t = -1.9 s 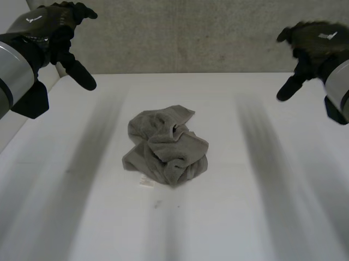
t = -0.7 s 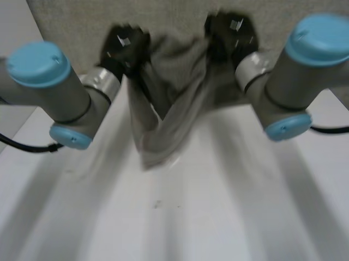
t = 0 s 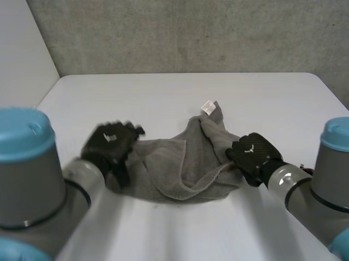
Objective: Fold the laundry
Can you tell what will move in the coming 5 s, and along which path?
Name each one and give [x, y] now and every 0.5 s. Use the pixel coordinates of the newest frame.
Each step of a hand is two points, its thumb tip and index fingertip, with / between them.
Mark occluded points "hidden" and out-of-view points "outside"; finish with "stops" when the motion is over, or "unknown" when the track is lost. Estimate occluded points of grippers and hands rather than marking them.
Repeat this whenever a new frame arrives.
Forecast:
gray towel: [180, 164] [174, 163] [182, 126] [181, 59] [187, 146] [190, 148] [189, 150] [189, 151] [189, 151] [189, 151] [192, 138]
left robot hand: [125, 184]/[143, 133] [163, 184]/[193, 154] [149, 98]/[156, 86] [116, 76]/[121, 54] [132, 195]/[153, 159] [140, 158]/[170, 128] [147, 159]/[176, 138] [149, 159]/[171, 145] [151, 156]/[171, 146] [157, 154]/[166, 148] [117, 135]/[125, 128]
right robot hand: [238, 169]/[229, 157] [243, 138]/[232, 126] [240, 100]/[229, 87] [232, 72]/[223, 55] [238, 174]/[228, 162] [253, 173]/[243, 161] [251, 178]/[241, 165] [250, 180]/[240, 167] [250, 180]/[240, 167] [250, 182]/[240, 169] [263, 155]/[252, 142]

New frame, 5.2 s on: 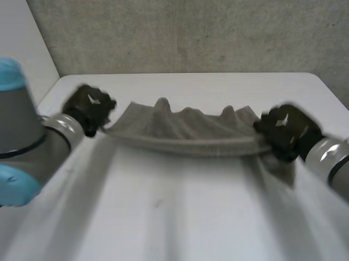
gray towel: [194, 133] [182, 96] [171, 59] [175, 139] [176, 140] [176, 136] [174, 130] [181, 139] [201, 172] [199, 167] [195, 162]
left robot hand: [101, 128]/[109, 120] [92, 101]/[98, 92] [83, 73]/[86, 64] [99, 147]/[101, 139] [83, 143]/[87, 132] [76, 137]/[80, 126] [72, 135]/[76, 124] [76, 141]/[81, 130] [93, 159]/[98, 149] [105, 138]/[111, 124] [98, 132]/[104, 94]
right robot hand: [268, 145]/[257, 130] [261, 112]/[250, 98] [255, 78]/[243, 65] [238, 172]/[227, 159] [263, 183]/[251, 156] [273, 160]/[267, 138] [280, 127]/[276, 114] [285, 122]/[280, 114] [288, 159]/[279, 149] [282, 143]/[270, 126] [295, 145]/[279, 110]

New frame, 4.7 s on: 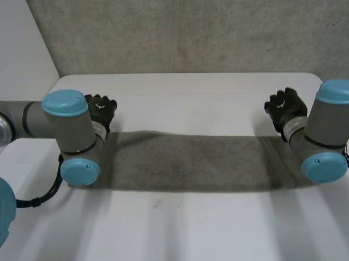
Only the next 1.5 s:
gray towel: [195, 162] [195, 162] [213, 164] [224, 166]
left robot hand: [107, 132]/[113, 115] [93, 133]/[98, 80] [94, 142]/[97, 89] [94, 147]/[97, 94]
right robot hand: [281, 134]/[267, 111] [304, 152]/[286, 109] outside outside

